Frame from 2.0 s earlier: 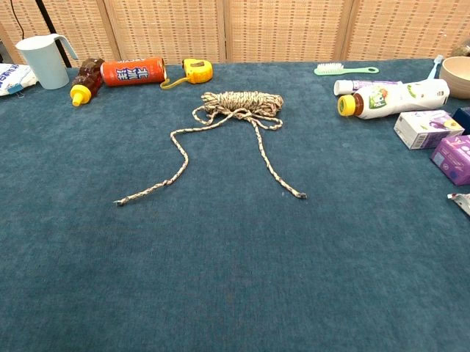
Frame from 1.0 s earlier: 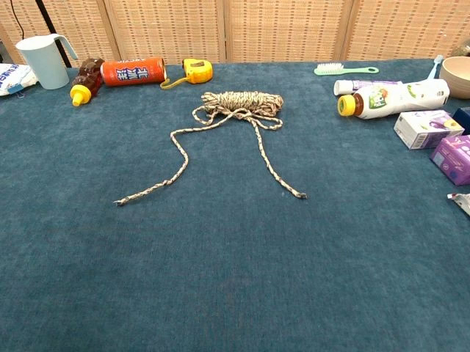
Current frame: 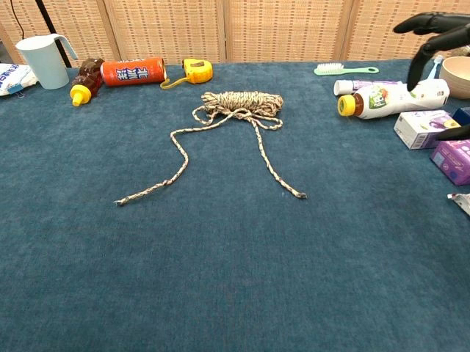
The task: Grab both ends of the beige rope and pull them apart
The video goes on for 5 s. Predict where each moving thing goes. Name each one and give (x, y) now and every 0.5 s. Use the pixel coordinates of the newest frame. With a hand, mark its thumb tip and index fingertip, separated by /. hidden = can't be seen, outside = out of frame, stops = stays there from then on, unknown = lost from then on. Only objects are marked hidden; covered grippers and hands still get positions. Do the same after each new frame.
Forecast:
right robot hand: (438, 136)/(410, 89) (359, 140)/(342, 109) (316, 145)/(302, 132) (298, 164)/(284, 156) (289, 184)/(275, 175) (293, 189)/(277, 181) (298, 192)/(283, 184) (306, 192)/(293, 185) (305, 193)/(296, 187) stops

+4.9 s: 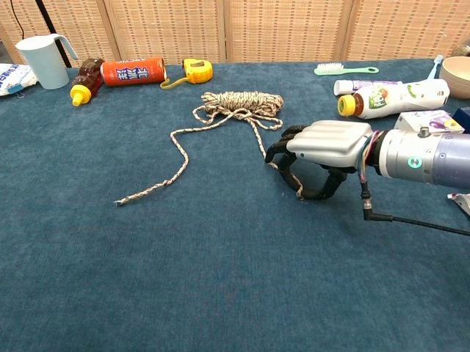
left robot hand: outside outside outside (28, 148)/(46, 132) (84, 157)/(107, 141) (121, 177)/(149, 163) (138, 187)/(169, 174) (143, 192)/(170, 181) (144, 193)/(156, 186) (147, 193)/(179, 181) (158, 187)/(176, 185)
right robot hand: (302, 193)/(297, 188) (301, 185)/(297, 181) (302, 183)/(298, 180) (303, 182)/(299, 179) (304, 182)/(300, 178) (307, 182)/(302, 178) (310, 181)/(305, 177) (312, 181)/(307, 178) (314, 183)/(308, 179) (316, 181)/(311, 177) (319, 180)/(314, 177)

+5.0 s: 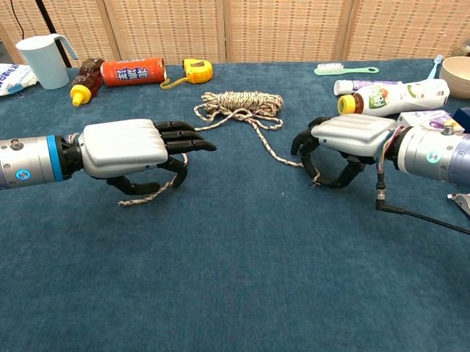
beige rope: (233, 121) (233, 121) (233, 121) (233, 120) (228, 117) (220, 111) (226, 113) (231, 112) (233, 117) (234, 122) (234, 122)
left robot hand: (158, 187)/(176, 185) (160, 189)/(171, 188) (161, 191)/(168, 191) (156, 181)/(163, 180) (114, 156)/(122, 155) (40, 127)/(50, 125) outside outside outside outside outside
right robot hand: (319, 180)/(314, 177) (321, 180)/(317, 177) (322, 180)/(318, 177) (322, 180)/(317, 176) (323, 167)/(318, 162) (341, 137)/(336, 132) (402, 104)/(397, 99) (452, 96)/(450, 87) outside outside outside

